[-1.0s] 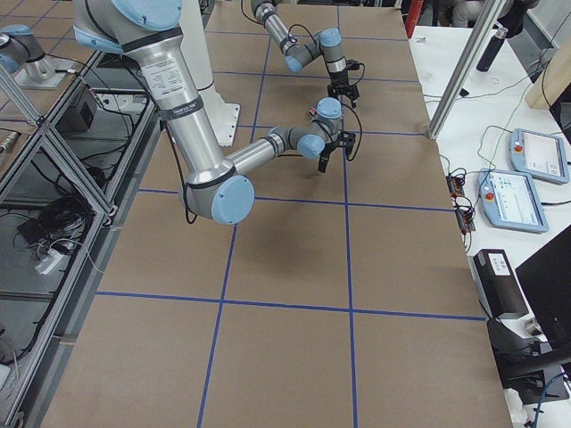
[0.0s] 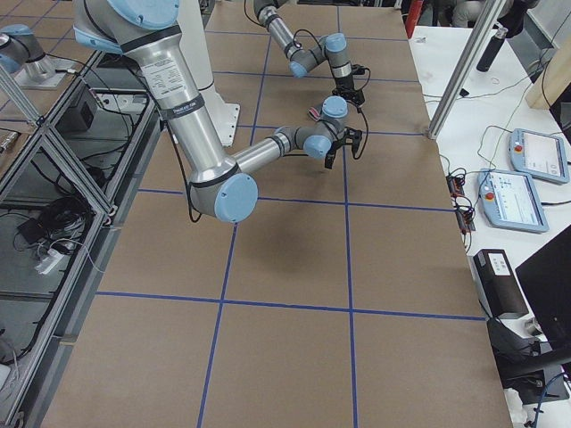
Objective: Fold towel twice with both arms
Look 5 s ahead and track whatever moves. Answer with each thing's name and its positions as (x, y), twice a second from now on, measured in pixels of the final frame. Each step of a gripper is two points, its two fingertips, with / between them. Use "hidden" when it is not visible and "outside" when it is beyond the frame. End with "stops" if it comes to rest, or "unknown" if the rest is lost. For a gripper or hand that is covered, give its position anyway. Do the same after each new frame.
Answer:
robot's left gripper: (343, 109)/(358, 111) (348, 105)/(363, 107) (362, 79)/(375, 82) (367, 40)/(375, 46) (353, 18)/(352, 27) outside/(342, 1) outside outside outside outside outside
robot's right gripper: (337, 146)/(331, 164) (349, 140)/(343, 159) (360, 153)/(357, 172) (359, 183)/(362, 204) (349, 228)/(355, 254) (340, 243)/(345, 271) (331, 264)/(336, 292) (327, 260)/(331, 289) (325, 258)/(328, 287) stops

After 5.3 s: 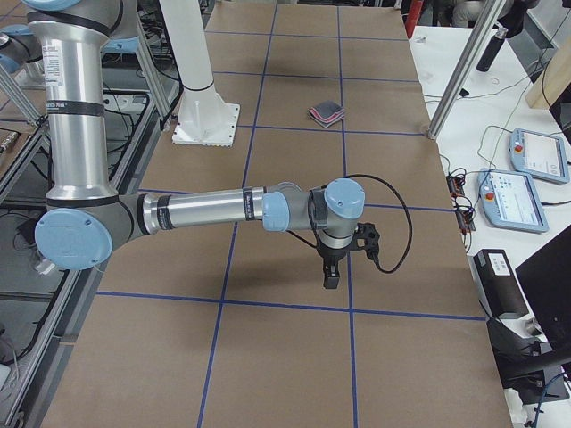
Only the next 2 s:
robot's right gripper: (325, 254)/(328, 284) (326, 256)/(327, 287) (318, 265)/(317, 296) stops

